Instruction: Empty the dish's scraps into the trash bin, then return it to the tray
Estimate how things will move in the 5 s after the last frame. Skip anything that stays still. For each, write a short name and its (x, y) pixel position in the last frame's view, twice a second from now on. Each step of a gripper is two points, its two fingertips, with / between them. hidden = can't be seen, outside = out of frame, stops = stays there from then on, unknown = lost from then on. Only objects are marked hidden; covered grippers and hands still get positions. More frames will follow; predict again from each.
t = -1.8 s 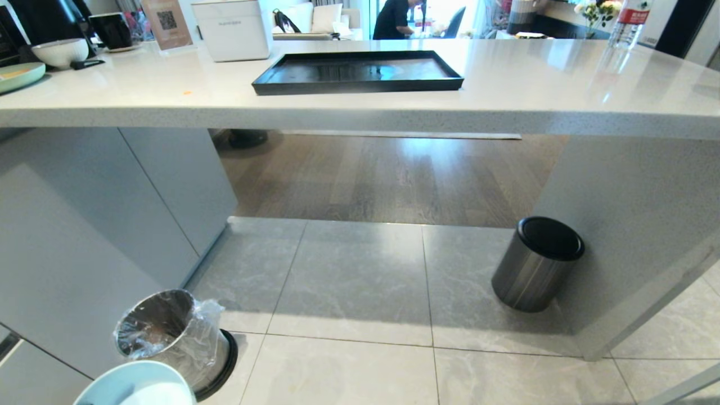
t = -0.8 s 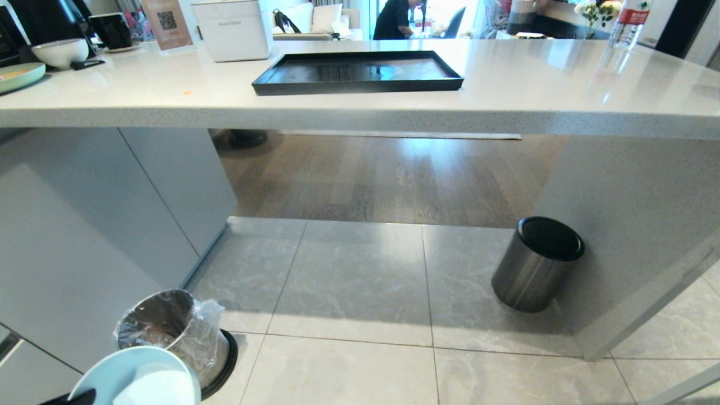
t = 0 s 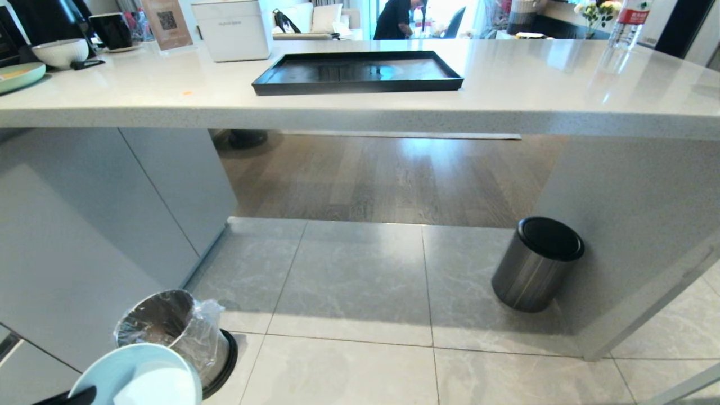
light blue bowl: (136, 382) (138, 384) (139, 384) (140, 385) (140, 384) (141, 385) (142, 392) (144, 398) (147, 397) (156, 389) (164, 381)
robot's left gripper: (94, 392)/(96, 392) (97, 393)/(99, 393) (96, 394)/(98, 394) (97, 394)/(100, 395) (97, 394)/(100, 395) (98, 395)/(101, 396) (99, 402)/(101, 403) outside outside outside (123, 385)/(125, 386)

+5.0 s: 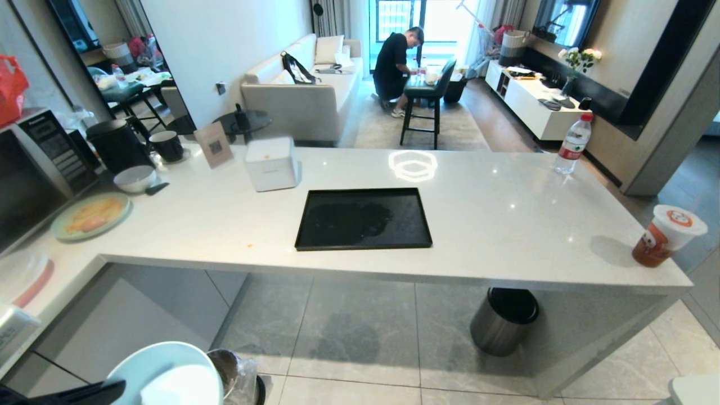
light blue bowl: (164, 381) (161, 384) (156, 389) (154, 391) (155, 394) (156, 394) (160, 395) (160, 396) (160, 397) (164, 388) (210, 363)
robot's left gripper: (123, 385)/(125, 386) (120, 387)/(123, 388) (115, 401)/(117, 402) (112, 403)/(114, 404) outside outside outside outside outside (121, 395)/(123, 396) (172, 352)/(174, 353)

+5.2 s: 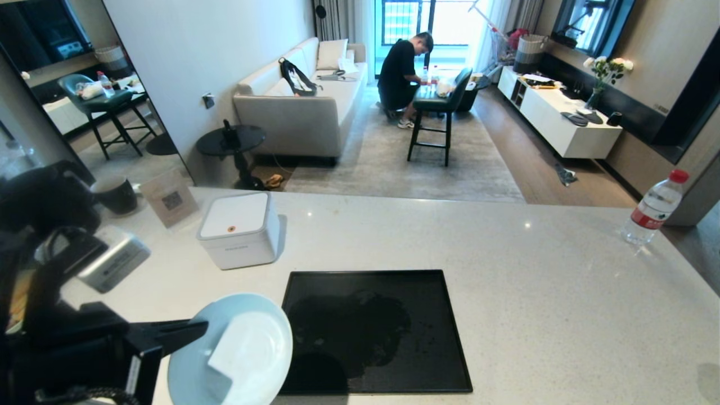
light blue bowl: (229, 353) (279, 328) (327, 305) (350, 299) (351, 314) (351, 321) stops
robot's left gripper: (205, 326)/(207, 327) (267, 290)/(269, 291) (305, 284)/(307, 284) (329, 282)/(331, 283) (330, 298)/(331, 299) (330, 304)/(332, 304) (325, 304)/(336, 310) (314, 295)/(344, 310) (295, 290)/(335, 309) (269, 297)/(315, 318) (251, 310)/(283, 324)

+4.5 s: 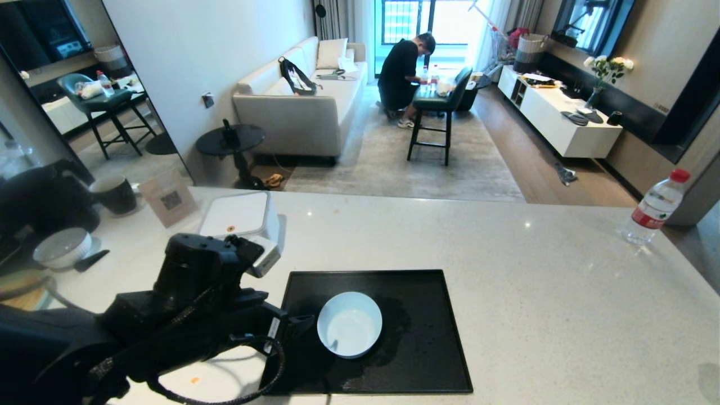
robot's left gripper: (267, 298)/(314, 319) (251, 311)/(281, 324) (257, 316)/(259, 317) (197, 345)/(199, 346) (151, 393)/(153, 393) outside outside outside outside outside outside

